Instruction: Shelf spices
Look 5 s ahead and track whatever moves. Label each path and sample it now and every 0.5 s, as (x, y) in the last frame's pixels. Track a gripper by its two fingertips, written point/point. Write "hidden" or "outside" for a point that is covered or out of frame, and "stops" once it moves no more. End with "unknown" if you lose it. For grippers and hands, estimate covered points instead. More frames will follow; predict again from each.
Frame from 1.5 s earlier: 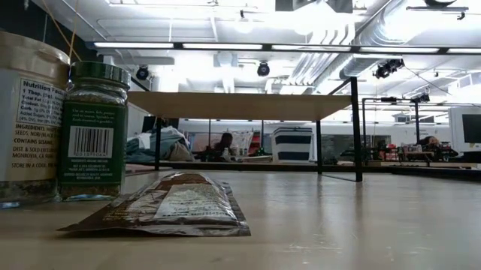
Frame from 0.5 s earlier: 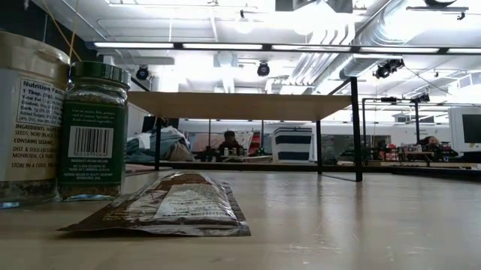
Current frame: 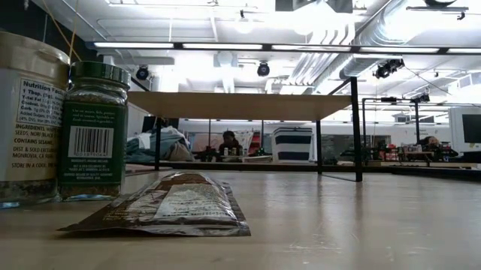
robot's left gripper: outside outside outside outside outside (7, 177)/(7, 177) (80, 145)/(80, 145) (49, 175)/(49, 175) (47, 149)/(47, 149) outside outside

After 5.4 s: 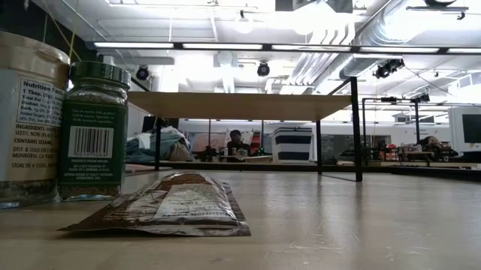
robot's left gripper: outside outside outside outside outside (62, 6)/outside (75, 15)/outside (68, 21)/outside (74, 13)/outside (107, 20)/(95, 0) (132, 41)/(108, 13)
robot's right gripper: outside outside outside outside outside outside outside outside outside outside/(225, 6) outside

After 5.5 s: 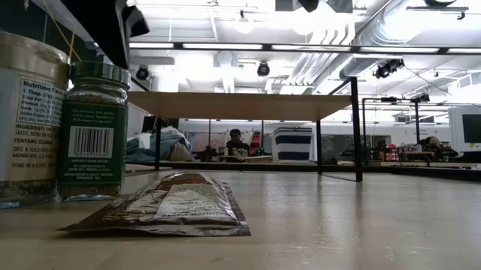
green-lidded spice jar: (93, 132) (93, 132) (99, 129) (100, 128) (100, 128) (103, 124) (107, 117) (111, 110) (139, 22) (152, 50) (156, 66)
robot's left gripper: (125, 71)/(124, 70) (98, 96)/(98, 96) (123, 51)/(123, 51) (129, 26)/outside (156, 35)/outside (155, 95)/(102, 65) (139, 137)/(84, 120) (126, 132)/(94, 122) (144, 7)/outside (149, 53)/(147, 49) (158, 69)/(153, 64)
robot's right gripper: outside outside outside outside outside/(266, 3) outside/(266, 3) outside/(268, 6) outside/(268, 6) outside stops

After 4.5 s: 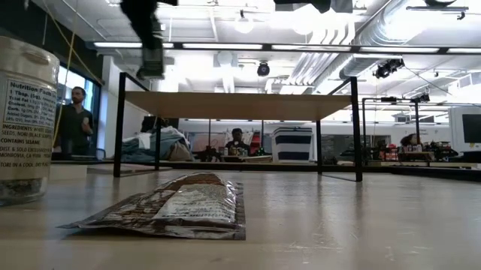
green-lidded spice jar: (153, 53) (156, 66) (165, 72) (161, 72) (162, 73) (162, 73) (158, 71) stops
robot's left gripper: (153, 53)/(152, 49) (157, 70)/(152, 65) (171, 75)/(165, 69) (167, 74)/(160, 68) (164, 64)/(156, 60) (168, 52)/(162, 50) (181, 39)/(179, 39) (165, 39)/(165, 39) outside (51, 19)/outside (75, 31)/outside
robot's right gripper: outside/(275, 2) outside/(275, 3) outside/(275, 2) outside/(275, 2) outside/(275, 3) outside/(275, 2) outside/(275, 2) outside/(276, 2) outside/(282, 6) outside/(285, 9) outside/(287, 11)

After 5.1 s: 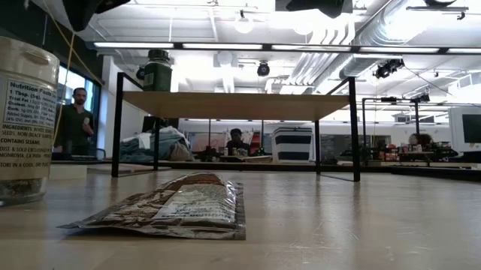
robot's left gripper: (78, 31)/outside (67, 52)/outside (55, 70)/outside (52, 93)/outside (53, 82)/outside (32, 43)/(20, 35) outside outside outside outside outside
robot's right gripper: outside/(287, 11) outside/(287, 11) outside/(287, 11) outside/(287, 12) outside/(288, 12) outside/(288, 13) outside/(288, 14) outside/(288, 14) outside/(287, 15) outside/(279, 22) outside/(278, 21)

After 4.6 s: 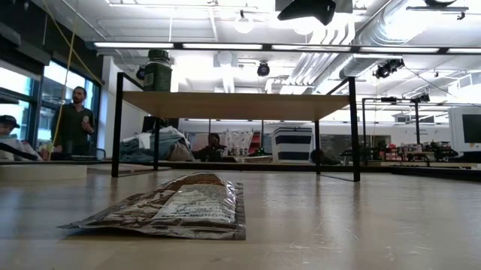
beige-lidded sesame seasoning jar: hidden hidden hidden (201, 21) (196, 53) (195, 62) (194, 69) stops
robot's left gripper: outside outside (68, 3)/outside (208, 9)/(211, 1) (202, 60)/(205, 53) (199, 65)/(202, 57) (208, 51)/(211, 45) outside outside outside (147, 25)/(156, 6)
robot's right gripper: outside/(278, 21) outside/(278, 21) outside outside outside outside outside outside outside outside outside

